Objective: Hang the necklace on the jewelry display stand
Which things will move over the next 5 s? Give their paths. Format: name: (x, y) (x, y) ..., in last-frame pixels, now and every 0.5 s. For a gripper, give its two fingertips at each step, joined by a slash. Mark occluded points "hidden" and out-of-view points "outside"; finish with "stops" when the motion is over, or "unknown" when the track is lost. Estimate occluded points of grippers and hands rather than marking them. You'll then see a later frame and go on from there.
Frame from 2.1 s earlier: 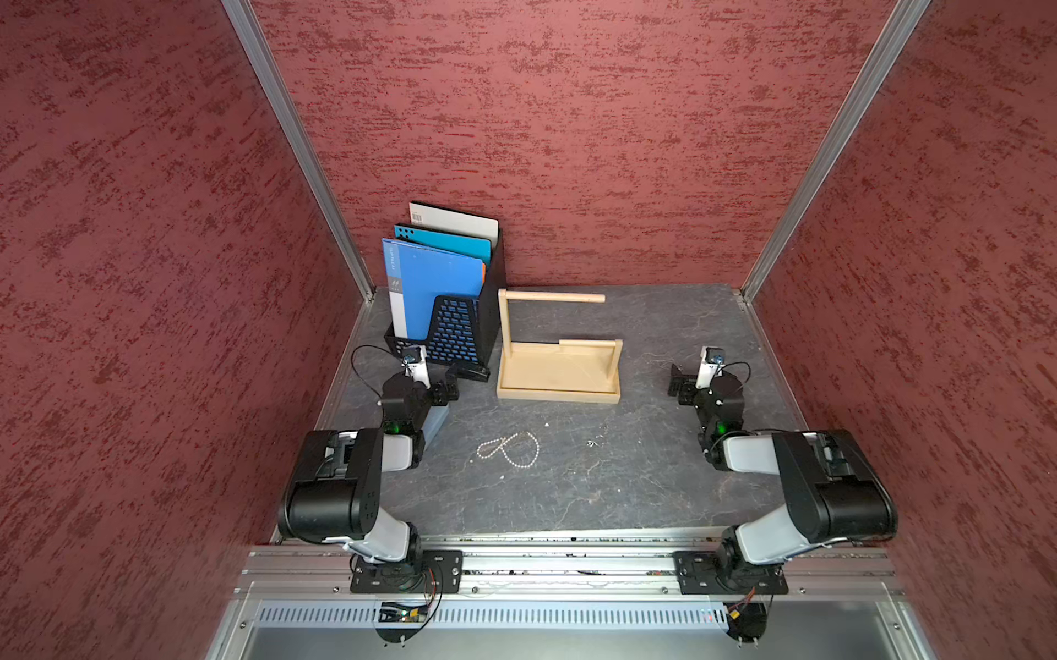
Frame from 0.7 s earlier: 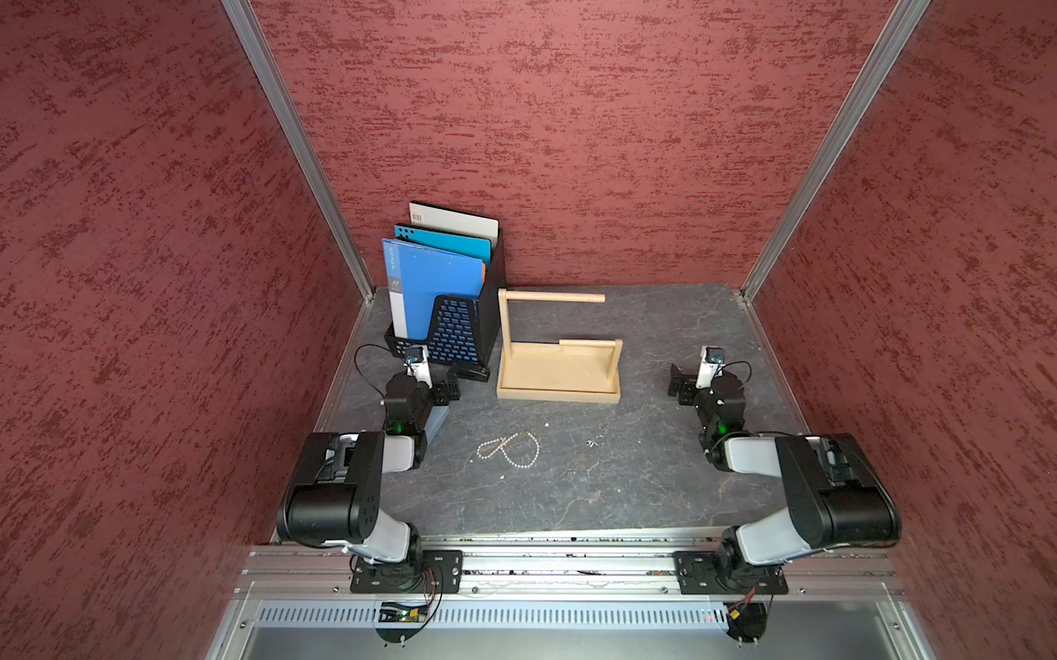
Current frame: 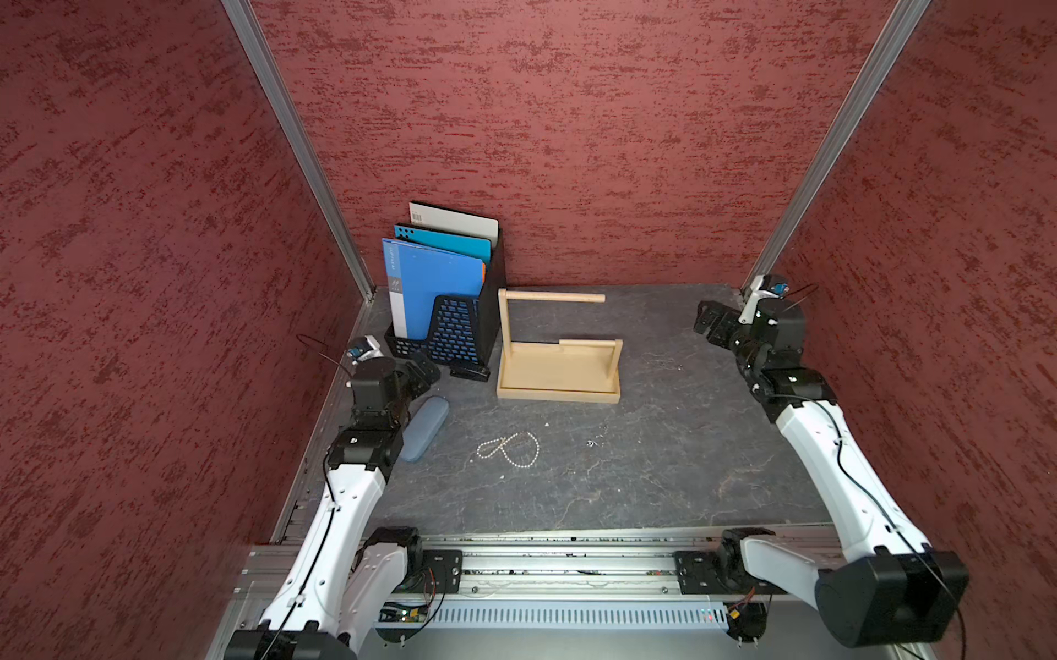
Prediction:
robot's left gripper: (392, 374)/(427, 351) (493, 415)/(534, 412) (533, 410)/(574, 418) (521, 415)/(561, 420) (519, 417)/(558, 421) (520, 418)/(559, 423) (522, 420)/(561, 425) (522, 420)/(561, 426) (517, 412)/(556, 419) (544, 402)/(574, 414) (582, 408)/(594, 413)
robot's right gripper: (701, 305)/(741, 320) (646, 375)/(680, 390) (613, 416)/(628, 423) (599, 434)/(604, 435) (606, 432)/(612, 432) (611, 435)/(615, 435) (602, 428)/(607, 428) (608, 427)/(608, 427) (609, 404)/(609, 404) (606, 394)/(606, 394) (599, 393)/(599, 393)

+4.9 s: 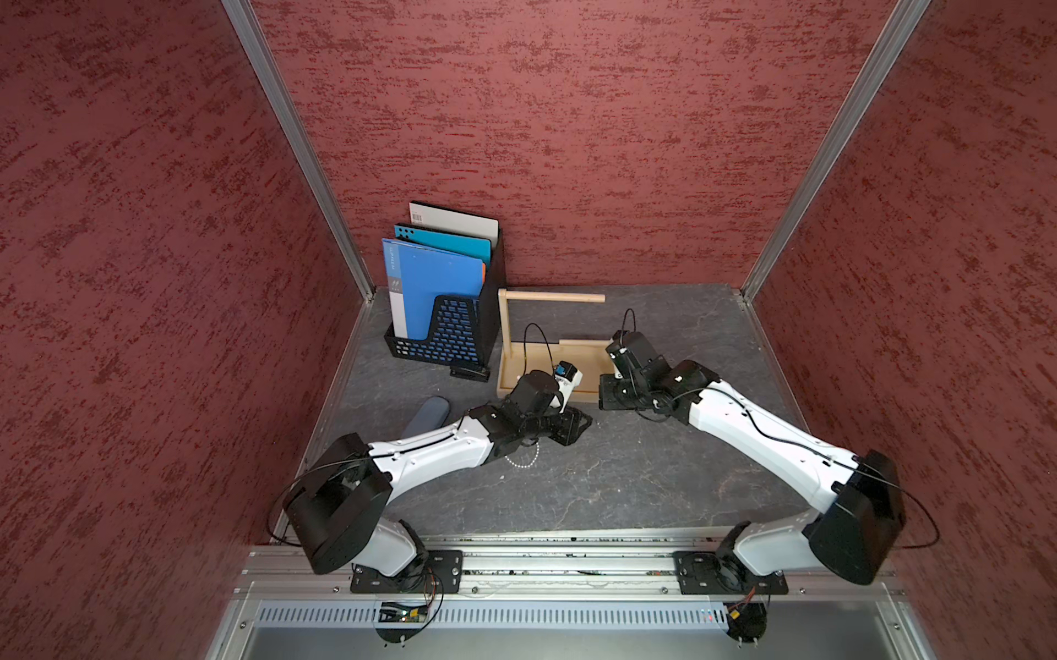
thin chain necklace: (595, 424) (590, 431) (601, 447) (604, 447) (603, 446) (603, 444) (601, 441) (596, 421) (594, 389) (593, 363) (594, 364)
robot's left gripper: (577, 415)/(591, 422) (558, 387)/(570, 391) (552, 411)/(565, 415) (591, 440)/(601, 449) (589, 443)/(599, 451) (588, 443)/(599, 452) (587, 440)/(598, 449) (573, 401)/(584, 409) (583, 347)/(591, 353) (587, 333)/(593, 337) (595, 335)/(600, 338)
robot's right gripper: (604, 393)/(604, 393) (594, 402)/(594, 402) (629, 446)/(646, 450) (627, 452)/(637, 455) (624, 448)/(632, 449) (625, 446)/(628, 447) (626, 429)/(627, 429) (614, 389)/(615, 389) (604, 339)/(604, 339) (599, 327)/(599, 327) (598, 326)/(599, 326)

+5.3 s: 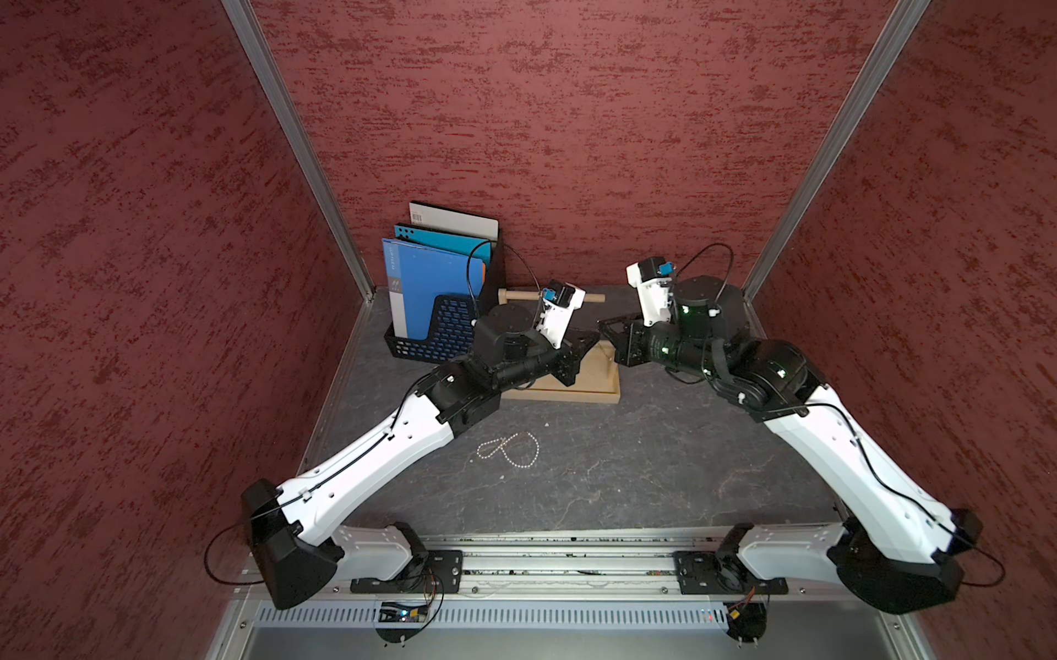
thin chain necklace: (595, 365) (595, 363) (595, 363) (589, 374) (583, 381) (574, 372) (573, 371) (575, 376) (576, 382) (570, 394) (570, 394)
robot's left gripper: (598, 336)/(598, 336) (583, 336)/(595, 345) (588, 341)/(594, 345) (594, 346)/(594, 346) (588, 347)/(588, 347) (576, 336)/(576, 336) (571, 332)/(571, 332) (580, 343)/(580, 343) (580, 347)/(580, 347) (571, 362)/(571, 362) (572, 361)/(572, 361)
robot's right gripper: (599, 326)/(600, 326) (601, 325)/(602, 325) (601, 325)/(601, 325) (603, 326)/(603, 326) (605, 339)/(607, 339) (592, 352)/(608, 347) (575, 352)/(592, 346) (568, 355)/(578, 351) (586, 361)/(592, 357) (570, 389)/(574, 381) (563, 389)/(564, 384)

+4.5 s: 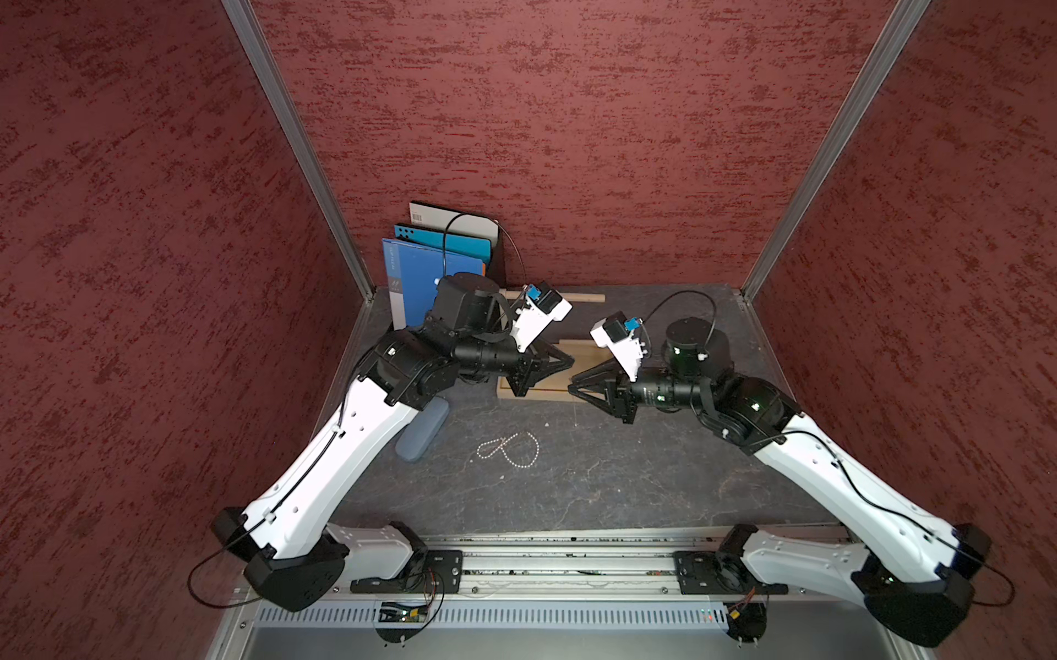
robot's right gripper: (568, 390)/(572, 383) (562, 389)/(564, 384) (570, 381)/(570, 381) (572, 388)/(578, 379) (566, 385)/(572, 376) (561, 387)/(569, 373) (557, 376)/(557, 375) (570, 365)/(571, 365) (579, 356)/(579, 356) (580, 357)/(580, 357) (590, 355)/(590, 355)

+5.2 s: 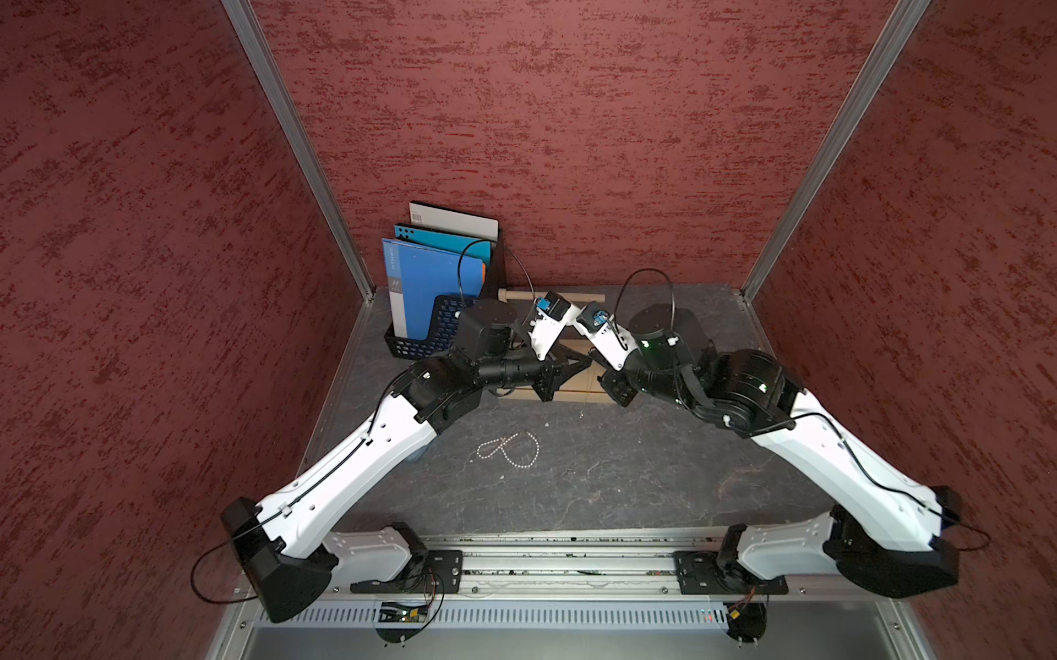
thin chain necklace: (586, 388) (585, 393) (570, 394) (566, 409) (566, 409) (566, 409) (566, 409) (567, 409) (567, 405) (565, 396) (572, 393)
robot's right gripper: (590, 355)/(591, 354) (586, 365)/(604, 350) (579, 389)/(587, 379) (573, 390)/(581, 380) (565, 397)/(573, 384) (573, 389)/(578, 382) (568, 390)/(573, 383) (565, 392)/(573, 380) (568, 389)/(574, 380) (565, 385)/(566, 383) (575, 372)/(575, 372)

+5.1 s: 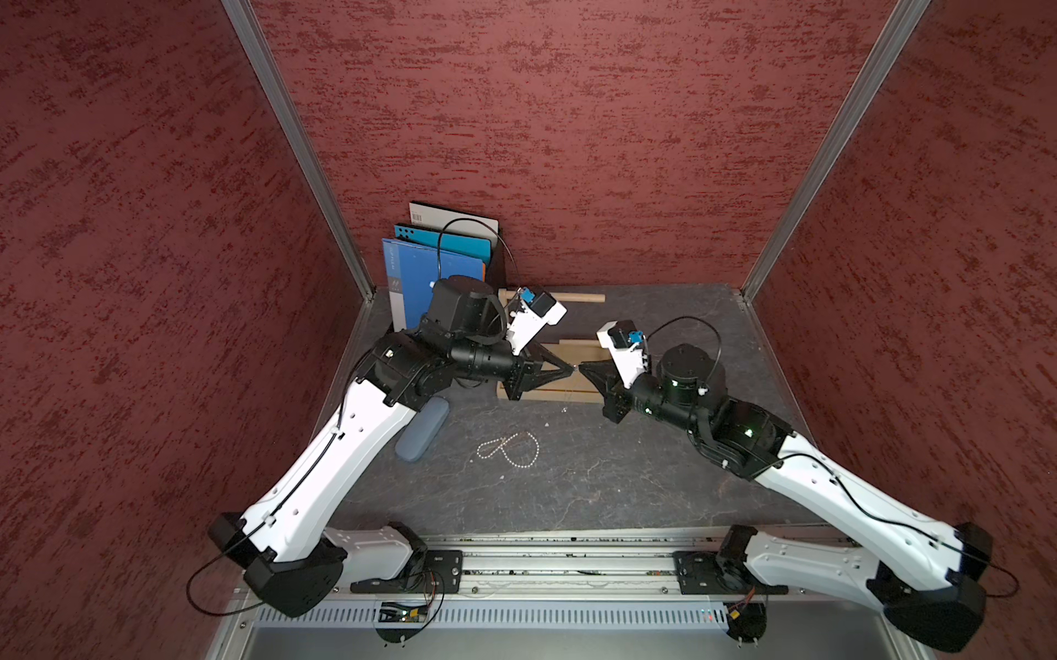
thin chain necklace: (573, 393) (584, 371) (595, 349) (600, 323) (607, 311) (589, 306) (563, 309) (530, 307) (519, 312) stops
robot's left gripper: (570, 371)/(570, 371) (577, 361)/(577, 361) (589, 336)/(589, 336) (600, 299)/(600, 299) (612, 288)/(612, 288) (592, 295)/(592, 295) (564, 290)/(564, 290) (527, 298)/(527, 298) (515, 299)/(515, 299) stops
robot's right gripper: (580, 368)/(580, 368) (599, 342)/(599, 342) (609, 311)/(609, 311) (622, 284)/(622, 284) (622, 271)/(622, 271) (601, 267)/(601, 267) (574, 270)/(575, 270) (533, 273)/(533, 273) (527, 276)/(527, 276) stops

